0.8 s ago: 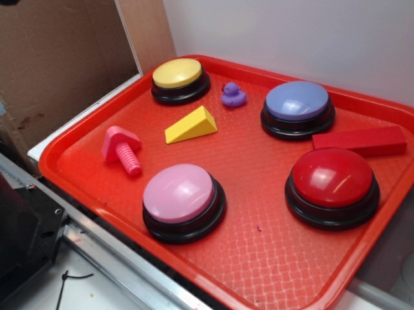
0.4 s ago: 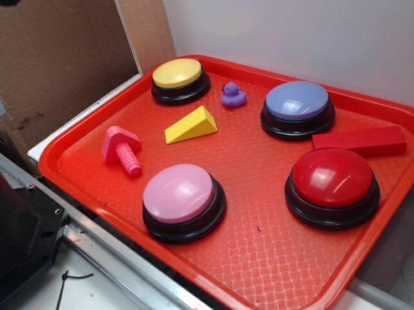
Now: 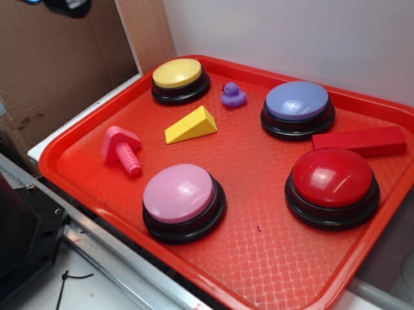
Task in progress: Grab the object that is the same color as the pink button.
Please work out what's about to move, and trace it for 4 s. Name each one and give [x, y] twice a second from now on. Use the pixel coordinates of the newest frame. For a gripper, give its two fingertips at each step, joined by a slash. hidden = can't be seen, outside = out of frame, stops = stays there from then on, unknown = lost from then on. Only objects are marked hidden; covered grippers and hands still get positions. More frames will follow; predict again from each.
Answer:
pink toy bolt: [122, 149] [122, 149] [122, 149] [122, 149] [122, 149] [121, 148] [120, 147] [120, 98] [92, 3]
black robot gripper: [78, 15]/[40, 1] [101, 69]/[71, 44] [117, 109]/[91, 77] [119, 129]/[95, 97] [121, 148]/[100, 116] [122, 155]/[105, 129] [121, 154]/[108, 134] [122, 98]/[103, 87] outside

